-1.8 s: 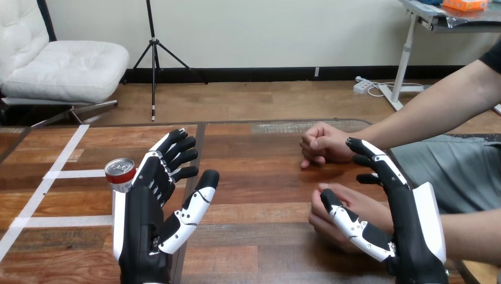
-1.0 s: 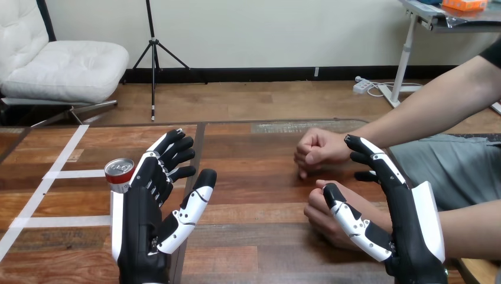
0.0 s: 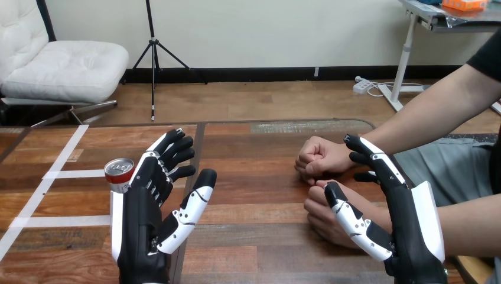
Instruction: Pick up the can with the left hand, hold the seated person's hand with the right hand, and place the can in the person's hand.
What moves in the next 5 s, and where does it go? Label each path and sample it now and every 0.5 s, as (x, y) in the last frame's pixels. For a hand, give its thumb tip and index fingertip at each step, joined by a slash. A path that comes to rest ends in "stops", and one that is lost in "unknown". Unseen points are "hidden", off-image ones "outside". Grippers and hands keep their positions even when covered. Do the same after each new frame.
left robot hand: (210, 170)/(182, 130) (209, 170)/(180, 129) (208, 170)/(179, 129) (208, 170)/(179, 129) (208, 170)/(179, 129) (204, 170)/(175, 129) (183, 167)/(145, 124) (147, 158)/(87, 111) (119, 147)/(47, 102) (110, 144)/(37, 99) (123, 148)/(57, 103)

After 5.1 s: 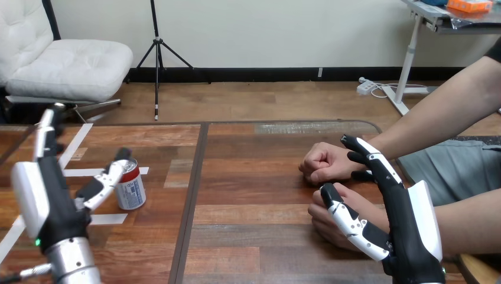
left robot hand: (125, 149)/(61, 104) (147, 156)/(86, 111) (160, 161)/(106, 122) (168, 158)/(116, 121) (168, 157)/(115, 119) (169, 155)/(115, 118) (169, 153)/(114, 116) (166, 155)/(112, 119) (160, 164)/(111, 130) (169, 164)/(118, 130) (173, 163)/(118, 126)

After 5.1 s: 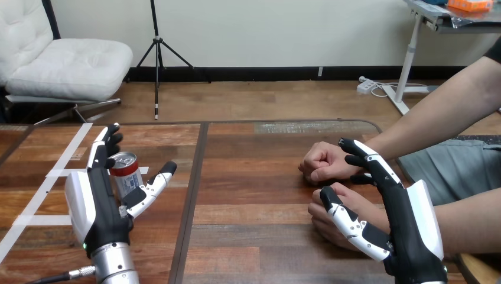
left robot hand: (173, 163)/(117, 125) (164, 169)/(98, 132) (156, 171)/(84, 133) (152, 167)/(77, 129) (152, 165)/(78, 127) (154, 163)/(82, 125) (160, 164)/(98, 128) (166, 165)/(109, 131) (165, 165)/(109, 131) (166, 169)/(110, 135) (167, 173)/(112, 139)

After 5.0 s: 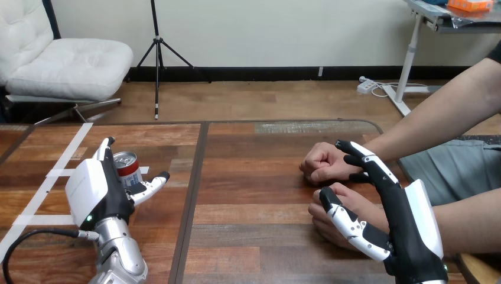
left robot hand: (167, 173)/(112, 139) (165, 173)/(111, 140) (163, 173)/(110, 141) (159, 171)/(107, 140) (154, 167)/(104, 139) (149, 164)/(97, 139) (148, 162)/(95, 140) (151, 161)/(98, 141) (154, 163)/(102, 143) (158, 166)/(107, 144) (159, 171)/(112, 146)
right robot hand: (323, 189)/(337, 143) (324, 189)/(337, 142) (325, 188)/(337, 142) (327, 190)/(338, 143) (329, 191)/(340, 145) (330, 195)/(342, 148) (331, 198)/(343, 151) (333, 197)/(346, 148) (335, 197)/(347, 149) (334, 201)/(346, 153) (333, 203)/(346, 155)

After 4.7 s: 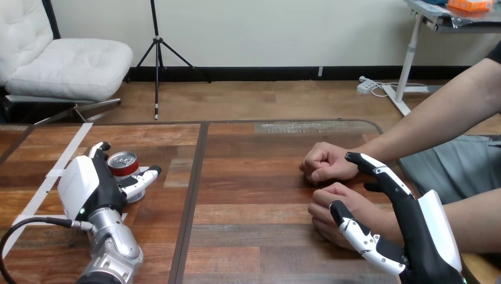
red and white drink can: (128, 177) (128, 177) (131, 179) (135, 181) (138, 183) (138, 183) (141, 182) (148, 176) (157, 168) (164, 169) (170, 165)
left robot hand: (159, 168)/(109, 145) (158, 172)/(114, 147) (158, 173)/(117, 148) (157, 173)/(120, 150) (157, 173)/(123, 151) (158, 173)/(125, 152) (160, 172)/(128, 151) (167, 168)/(135, 145) (174, 162)/(143, 137) (181, 162)/(150, 138) (187, 159)/(156, 134)
right robot hand: (333, 202)/(346, 155) (333, 203)/(345, 155) (333, 204)/(345, 156) (333, 204)/(345, 156) (333, 205)/(345, 157) (333, 206)/(345, 158) (333, 206)/(345, 158) (333, 206)/(344, 158) (333, 206)/(344, 158) (330, 209)/(342, 159) (325, 226)/(338, 164)

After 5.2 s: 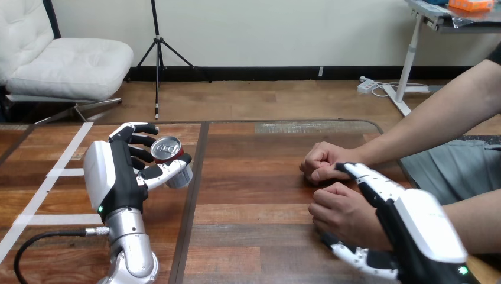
red and white drink can: (172, 162) (176, 167) (178, 170) (180, 168) (182, 166) stops
left robot hand: (189, 157)/(158, 131) (193, 161)/(162, 135) (196, 163)/(164, 137) (198, 162)/(166, 136) (199, 161)/(168, 134) (201, 159)/(169, 131) stops
right robot hand: (323, 236)/(336, 166) (359, 246)/(365, 165) (383, 254)/(383, 168) (388, 256)/(383, 180) (393, 259)/(383, 191) (386, 257)/(376, 197) (381, 253)/(371, 198) (380, 252)/(369, 198) (381, 251)/(372, 200) (383, 250)/(375, 201) (385, 255)/(379, 205)

